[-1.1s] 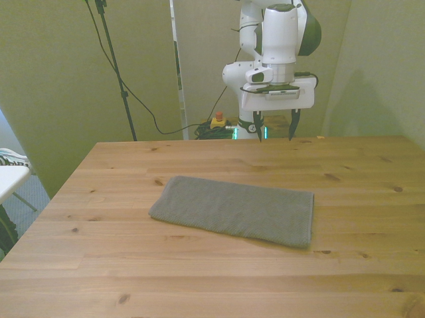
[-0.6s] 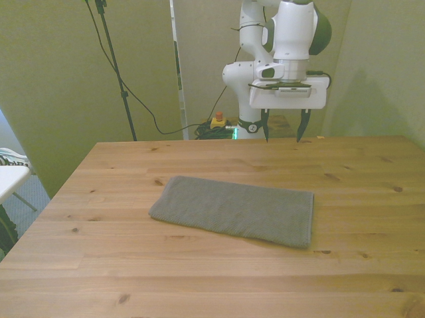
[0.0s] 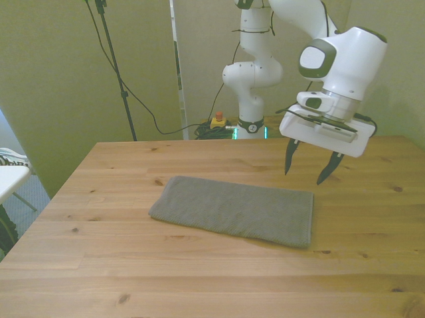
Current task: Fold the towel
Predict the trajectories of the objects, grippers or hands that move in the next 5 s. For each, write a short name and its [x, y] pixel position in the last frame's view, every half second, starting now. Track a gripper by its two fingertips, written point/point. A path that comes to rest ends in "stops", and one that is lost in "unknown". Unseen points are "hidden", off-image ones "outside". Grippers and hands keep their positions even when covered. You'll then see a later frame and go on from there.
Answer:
grey towel: [235, 211] [235, 211] [235, 211] [235, 211] [235, 211] [235, 210] [234, 210] [233, 208] [233, 205] [220, 199] [207, 192]
gripper: [287, 172]/[317, 181] [307, 185]/[335, 200] [301, 188]/[326, 206] [291, 191]/[316, 210] [281, 192]/[306, 211] [279, 192]/[304, 210] [282, 197]/[296, 206] [287, 196]/[291, 199] [287, 184]/[287, 184] [258, 165]/[258, 165] [231, 145]/[231, 145]

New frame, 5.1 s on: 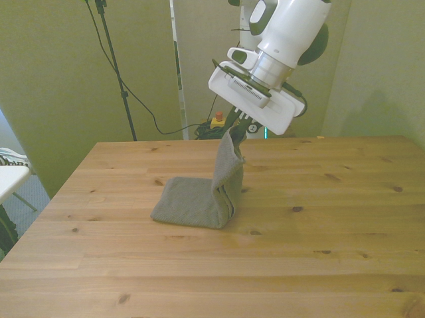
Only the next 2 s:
grey towel: [205, 190] [198, 189] [191, 188] [190, 190] [189, 193]
gripper: [226, 144]/[226, 144] [203, 147]/[203, 147] [185, 152]/[185, 152] [178, 157]/[181, 158] [181, 139]/[196, 145]

